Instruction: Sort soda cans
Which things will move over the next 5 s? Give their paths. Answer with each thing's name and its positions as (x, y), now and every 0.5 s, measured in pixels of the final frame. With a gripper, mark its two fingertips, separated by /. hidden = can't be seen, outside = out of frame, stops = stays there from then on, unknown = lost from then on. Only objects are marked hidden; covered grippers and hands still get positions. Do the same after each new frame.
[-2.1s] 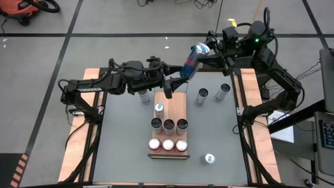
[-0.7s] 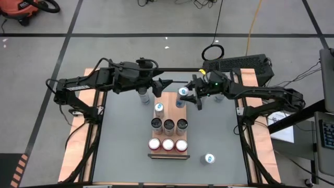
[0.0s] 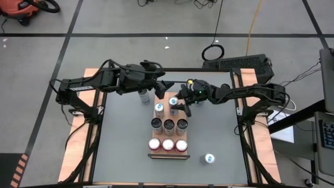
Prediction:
robot's right gripper: (170, 106)/(170, 100) (170, 107)/(169, 100) (169, 110)/(168, 103) (169, 110)/(168, 103) (169, 112)/(168, 103) (170, 110)/(169, 101) (180, 99)/(180, 92) (180, 102)/(180, 101) (176, 104)/(176, 104) (175, 106)/(175, 106) (179, 107)/(179, 107)

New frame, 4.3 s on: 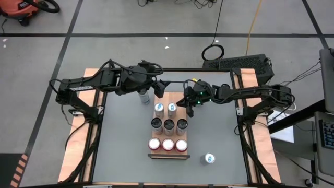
robot's left gripper: (160, 73)/(171, 81) (160, 73)/(171, 81) (160, 74)/(170, 82) (160, 74)/(170, 82) (160, 74)/(170, 82) (160, 74)/(170, 82) (160, 74)/(170, 83) (159, 75)/(169, 84) (159, 77)/(169, 86) (159, 86)/(168, 95) (159, 95)/(167, 107)
robot's right gripper: (175, 104)/(175, 104) (177, 106)/(177, 106) (178, 110)/(178, 110) (176, 109)/(176, 109) (176, 108)/(176, 108) (175, 107)/(175, 107) (175, 108)/(175, 108) (177, 109)/(177, 109) (197, 108)/(197, 108) (215, 125)/(215, 124) (217, 157)/(216, 149)

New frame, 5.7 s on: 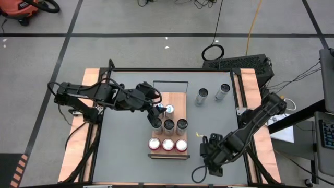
blue and silver soda can: hidden hidden hidden hidden hidden (207, 152) (199, 133) (189, 118) (183, 114) stops
robot's left gripper: (159, 97)/(167, 109) (160, 100)/(167, 112) (159, 102)/(166, 114) (159, 102)/(166, 114) (159, 101)/(167, 113) (164, 101)/(171, 113) (173, 100)/(176, 115) (174, 109)/(174, 125) (174, 108)/(174, 123) (174, 112)/(173, 122) (174, 112)/(173, 121)
robot's right gripper: (209, 166)/(210, 151) (208, 167)/(209, 151) (210, 167)/(210, 153) (208, 164)/(208, 156) (210, 166)/(210, 158) (215, 158)/(211, 148) (210, 137)/(204, 128) (198, 123)/(193, 114) (193, 119)/(189, 110) (193, 118)/(188, 109) (193, 119)/(188, 107)

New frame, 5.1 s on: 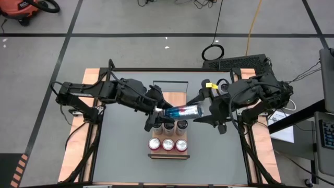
blue and silver soda can: (183, 112) (186, 99) (185, 84) (182, 72) (182, 70) (181, 67) (180, 66) (189, 66) (204, 74) (202, 85) (195, 95)
robot's left gripper: (175, 111)/(174, 121) (179, 103)/(178, 115) (178, 80)/(181, 94) (171, 71)/(178, 83) (173, 70)/(179, 81) (171, 67)/(178, 79) (171, 67)/(178, 79) (169, 66)/(180, 82) (170, 71)/(180, 88) (159, 72)/(169, 86) (158, 73)/(168, 86)
robot's right gripper: (193, 120)/(187, 105) (187, 114)/(185, 96) (188, 91)/(187, 73) (186, 72)/(186, 56) (183, 70)/(182, 56) (184, 70)/(183, 55) (184, 67)/(184, 57) (190, 67)/(190, 56) (206, 74)/(204, 63) (211, 81)/(209, 71) (196, 95)/(195, 86)

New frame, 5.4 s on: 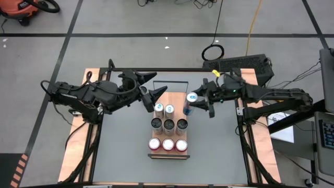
blue and silver soda can: (190, 103) (186, 106) (182, 108) (180, 109) stops
robot's right gripper: (189, 103)/(188, 96) (185, 106)/(184, 100) (177, 109)/(178, 103) (178, 110)/(178, 104) (178, 109)/(178, 103) (178, 111)/(178, 103) (178, 110)/(179, 103) (179, 112)/(179, 103) (179, 111)/(179, 102) (189, 107)/(191, 100) (187, 106)/(188, 104)

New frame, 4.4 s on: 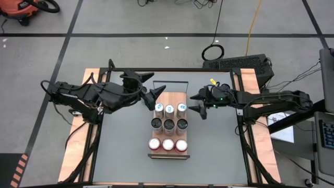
robot's left gripper: (155, 73)/(166, 85) (155, 79)/(165, 90) (153, 80)/(164, 92) (152, 79)/(164, 91) (145, 84)/(157, 92) (131, 78)/(144, 82) (132, 82)/(145, 85) (135, 87)/(148, 90) (137, 90)/(150, 94) (139, 92)/(148, 94) (138, 92)/(146, 95)
robot's right gripper: (188, 107)/(189, 98) (188, 106)/(189, 104) (185, 105)/(185, 104) (185, 106)/(185, 106) (189, 103)/(189, 103) (194, 97)/(194, 97) (199, 89)/(199, 87) (201, 90)/(201, 86) (199, 89)/(199, 84) (198, 88)/(199, 84) (197, 86)/(197, 82)

